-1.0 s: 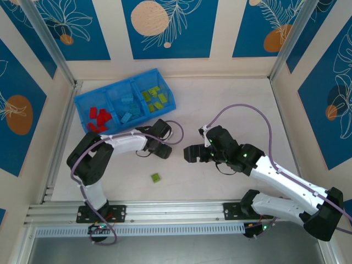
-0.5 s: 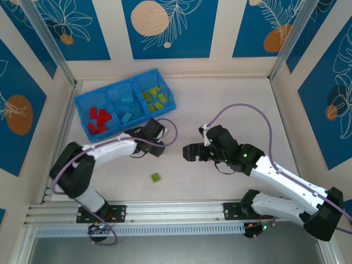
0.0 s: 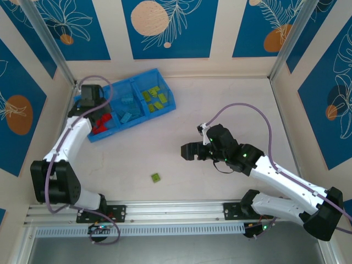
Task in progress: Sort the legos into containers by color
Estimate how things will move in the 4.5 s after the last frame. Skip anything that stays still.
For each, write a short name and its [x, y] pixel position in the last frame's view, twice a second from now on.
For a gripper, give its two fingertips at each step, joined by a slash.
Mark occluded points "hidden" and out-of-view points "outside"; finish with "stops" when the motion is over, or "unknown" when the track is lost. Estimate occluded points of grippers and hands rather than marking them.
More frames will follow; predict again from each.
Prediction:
small green lego brick: [156, 178] [156, 178] [156, 178] hidden hidden hidden hidden [152, 100] stops
robot's left gripper: [98, 108]/[104, 106] [86, 114]/[94, 108] [103, 113]/[118, 105] [106, 125]/[126, 126] [106, 129]/[126, 132] [115, 130]/[134, 136] [116, 131]/[135, 138] [110, 128]/[130, 129] [99, 131]/[120, 132] [102, 128]/[120, 128]
robot's right gripper: [183, 149]/[198, 147] [179, 151]/[194, 149] [162, 163]/[177, 158] [150, 180]/[162, 169] [157, 177]/[162, 173] [163, 126]/[168, 125] [148, 91]/[159, 89] [177, 102]/[192, 98] [238, 142]/[255, 146] [225, 124]/[243, 125]

